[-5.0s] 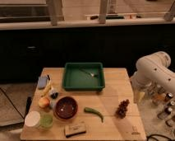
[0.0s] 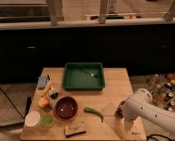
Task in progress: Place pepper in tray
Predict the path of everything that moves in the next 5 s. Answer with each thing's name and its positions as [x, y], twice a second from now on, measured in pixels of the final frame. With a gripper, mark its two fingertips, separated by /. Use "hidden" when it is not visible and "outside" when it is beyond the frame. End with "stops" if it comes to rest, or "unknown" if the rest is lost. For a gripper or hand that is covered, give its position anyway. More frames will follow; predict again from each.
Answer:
robot's right gripper: [127, 128]/[120, 106] [125, 128]/[119, 107] [125, 129]/[119, 108] [126, 129]/[119, 109] [126, 130]/[120, 109] [127, 130]/[120, 109] [119, 128]/[112, 108] [111, 126]/[105, 106] [102, 127]/[98, 107] [95, 122]/[91, 108] [94, 114]/[93, 111]

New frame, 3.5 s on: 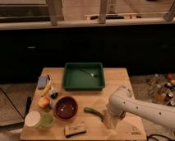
green chili pepper: [95, 112] [95, 113] [95, 114] [95, 114] [95, 111] [96, 108] [96, 105] [96, 102] [96, 99] [96, 95] [96, 92]
robot's right gripper: [111, 126]/[105, 106] [102, 127]/[98, 107] [95, 122]/[91, 108] [94, 114]/[93, 111] [99, 111]/[99, 110] [97, 107]/[97, 106] [96, 103]/[96, 102] [96, 99]/[96, 98] [95, 94]/[95, 93] [95, 90]/[95, 89] [94, 86]/[94, 85]

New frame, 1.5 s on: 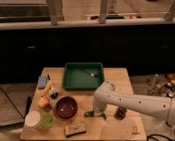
green chili pepper: [95, 114] [95, 111] [96, 108] [96, 105] [96, 102] [96, 99] [96, 95] [96, 92] [96, 89] [96, 86] [96, 83]
robot's right gripper: [94, 114]/[93, 111] [99, 111]/[99, 110] [97, 107]/[97, 106] [96, 103]/[96, 102] [96, 99]/[96, 98] [95, 94]/[95, 93] [95, 90]/[95, 89] [94, 86]/[94, 85] [94, 83]/[94, 82] [94, 81]/[94, 80] [94, 80]/[94, 79]

